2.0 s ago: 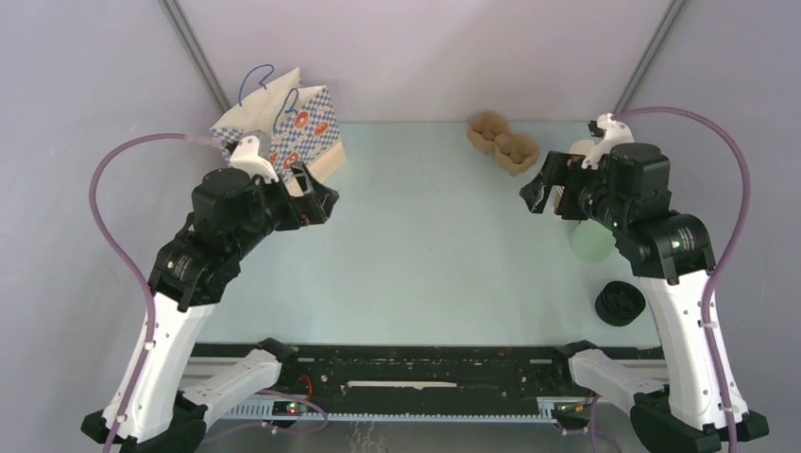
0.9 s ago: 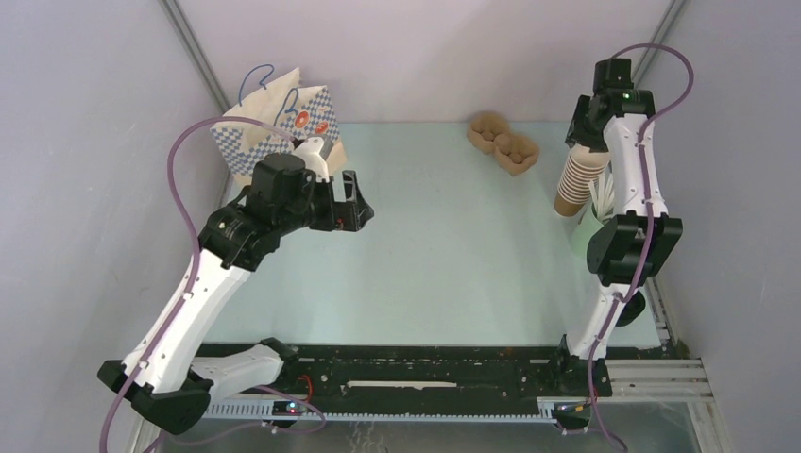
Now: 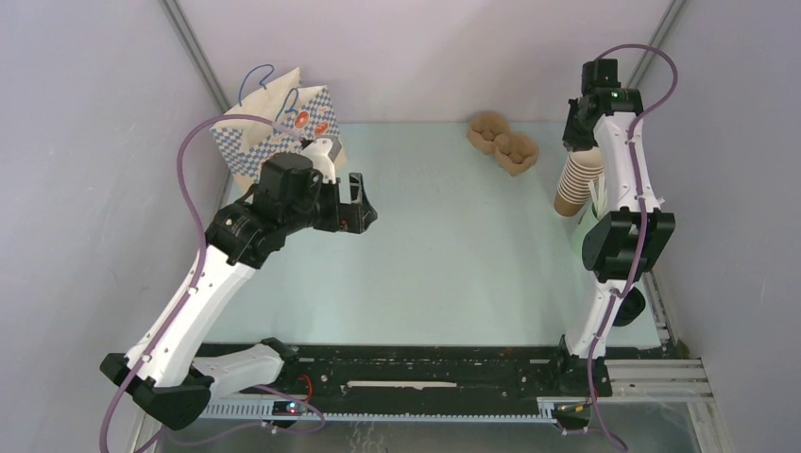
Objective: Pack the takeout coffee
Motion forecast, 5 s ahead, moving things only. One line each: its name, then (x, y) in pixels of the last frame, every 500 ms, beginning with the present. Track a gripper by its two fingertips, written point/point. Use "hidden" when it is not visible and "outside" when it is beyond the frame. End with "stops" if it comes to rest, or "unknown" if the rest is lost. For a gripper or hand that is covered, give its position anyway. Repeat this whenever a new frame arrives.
brown paper cup: (582, 165) (582, 164) (587, 153) (498, 178) (454, 234) (448, 249) stops
robot's left gripper: (339, 210)/(375, 214) (341, 210)/(377, 217) (342, 211)/(378, 219) (334, 210)/(372, 216) (322, 216)/(359, 221) (322, 221)/(358, 225) (330, 225)/(366, 230) (336, 232)/(371, 238) (337, 235)/(372, 243) stops
robot's right gripper: (571, 148)/(574, 149) (574, 149)/(574, 149) (578, 138)/(578, 138) (501, 148)/(501, 148) (436, 242)/(436, 242) (450, 231)/(474, 225) (582, 263)/(607, 276) (605, 280)/(623, 301) (639, 298)/(646, 324) (629, 306)/(634, 327) (632, 309)/(635, 321)

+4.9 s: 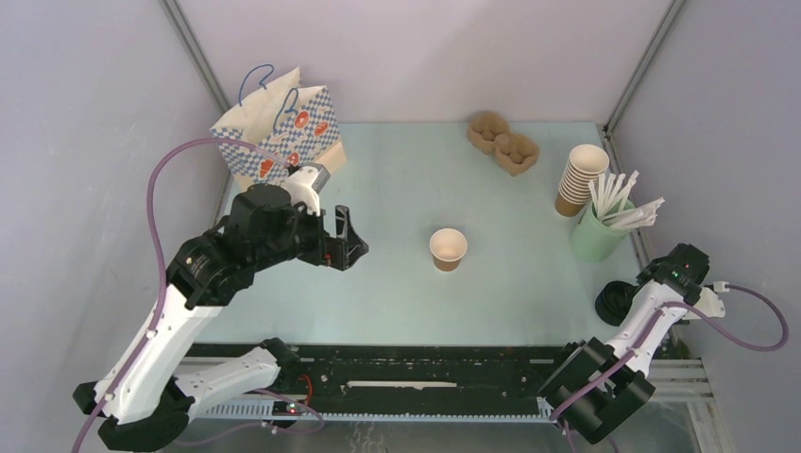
black cup lid: (619, 302) (622, 295) (621, 274) (476, 265) (416, 221) (415, 167) (413, 167) (412, 166) (412, 165) (410, 167) (409, 172)
robot's left gripper: (331, 236)/(367, 247) (332, 236)/(367, 247) (332, 236)/(367, 247) (359, 240)/(394, 246) (379, 201)/(401, 199) (401, 186)/(418, 173) (398, 172)/(409, 162) (397, 176)/(410, 165) (405, 180)/(419, 169) (404, 179)/(417, 169) (398, 177)/(410, 167)
robot's right gripper: (632, 309)/(634, 322) (635, 314)/(635, 314) (628, 296)/(628, 296) (486, 260)/(486, 260) (419, 216)/(419, 216) (415, 176)/(415, 176) (411, 178)/(411, 178) (411, 178)/(411, 178) (407, 179)/(407, 179) stops

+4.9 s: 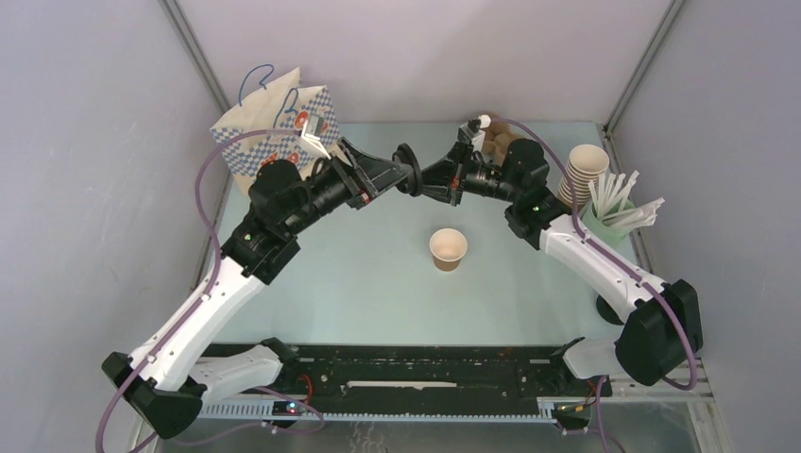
black cup lid: (407, 169) (427, 194) (448, 219) (451, 239) stops
robot's left gripper: (398, 177)/(410, 167) (385, 178)/(404, 169) (432, 211)/(461, 216) (442, 232)/(468, 244) (437, 234)/(462, 247) (436, 235)/(460, 249) (436, 234)/(460, 248) (437, 235)/(462, 249) (434, 234)/(462, 250) (422, 220)/(458, 233) (402, 244)/(423, 235)
robot's right gripper: (404, 183)/(404, 183) (437, 186)/(444, 200) (510, 236)/(530, 245) (528, 243)/(557, 250) (528, 243)/(558, 250) (528, 244)/(558, 251) (528, 244)/(557, 251) (527, 244)/(556, 251) (526, 245)/(556, 252) (517, 243)/(544, 250) (471, 228)/(484, 242)

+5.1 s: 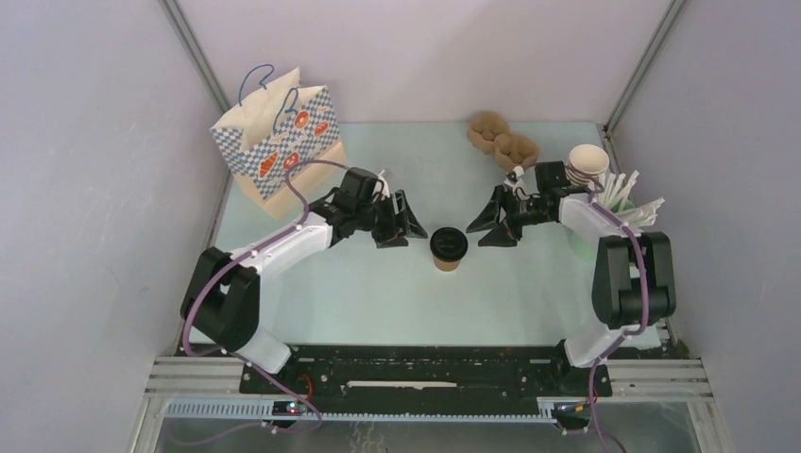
robot's left gripper: (408, 243)/(426, 235) (417, 246)/(429, 240) (419, 250)/(433, 244) (421, 250)/(432, 244) (422, 251)/(432, 247) (423, 255)/(431, 251) (409, 253)/(428, 244) (426, 243)/(448, 233) (425, 252)/(440, 246) (418, 251)/(440, 243) (397, 218)/(428, 212)
robot's right gripper: (468, 229)/(478, 242) (461, 235)/(469, 245) (458, 239)/(465, 248) (458, 240)/(465, 248) (459, 242)/(465, 251) (459, 243)/(466, 251) (461, 240)/(470, 250) (457, 241)/(467, 250) (457, 246)/(463, 255) (455, 242)/(464, 253) (451, 222)/(477, 227)

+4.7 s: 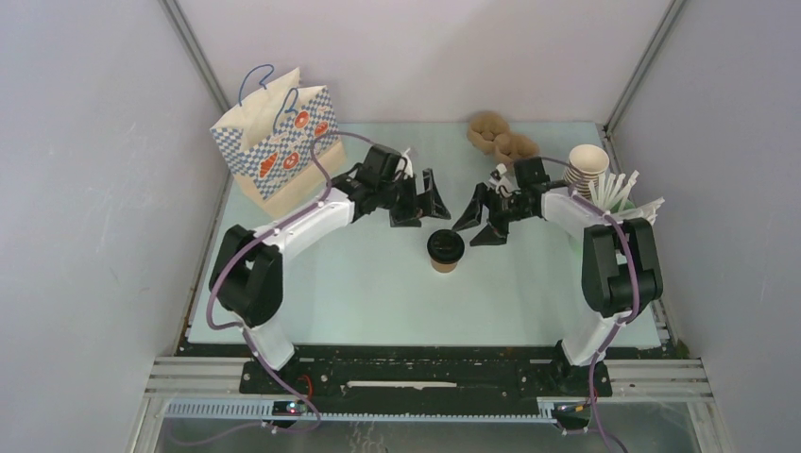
brown paper cup: (446, 252) (446, 252) (446, 251) (447, 251) (467, 241) (521, 214) (508, 208) stops
black cup lid: (446, 247) (446, 247) (447, 246) (447, 246) (468, 235) (522, 208) (510, 202) stops
robot's left gripper: (422, 225)/(448, 218) (362, 216)/(393, 212) (349, 238)/(381, 234) (347, 240)/(379, 237) (345, 242)/(377, 240) (344, 245)/(377, 244) (344, 248)/(377, 248) (341, 250)/(374, 250) (342, 246)/(375, 246) (348, 241)/(382, 245) (355, 240)/(388, 247)
robot's right gripper: (453, 230)/(469, 243) (431, 232)/(461, 223) (435, 245)/(465, 231) (434, 252)/(460, 237) (443, 244)/(466, 233) (514, 204)/(540, 204) (500, 203)/(525, 203) (495, 195)/(520, 194) (495, 195)/(527, 194) (543, 141)/(575, 146) (571, 150)/(587, 154)

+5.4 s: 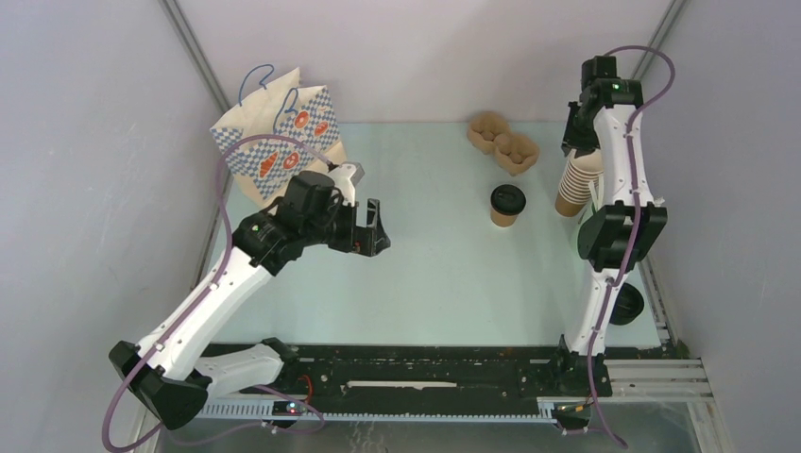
brown paper cup: (583, 166) (583, 166) (580, 164) (576, 161) (547, 175) (488, 207) (439, 238) (444, 254) (446, 260) stops
stack of paper cups: (579, 180) (579, 180) (573, 180) (566, 180) (562, 180) stops
robot's left gripper: (355, 235)/(388, 243) (355, 235)/(388, 243) (354, 236)/(387, 243) (352, 235)/(385, 242) (350, 235)/(384, 243) (347, 236)/(381, 243) (318, 236)/(354, 235) (303, 247)/(338, 242) (318, 242)/(354, 239) (324, 238)/(359, 238) (329, 237)/(363, 239)
robot's right gripper: (567, 154)/(575, 156) (570, 157)/(570, 157) (578, 155)/(578, 155) (579, 151)/(579, 151) (571, 144)/(571, 144) (582, 124)/(582, 124) (422, 247)/(422, 247) (419, 274)/(437, 261) (522, 223)/(555, 229) (615, 281)/(629, 305) (616, 279)/(624, 297)

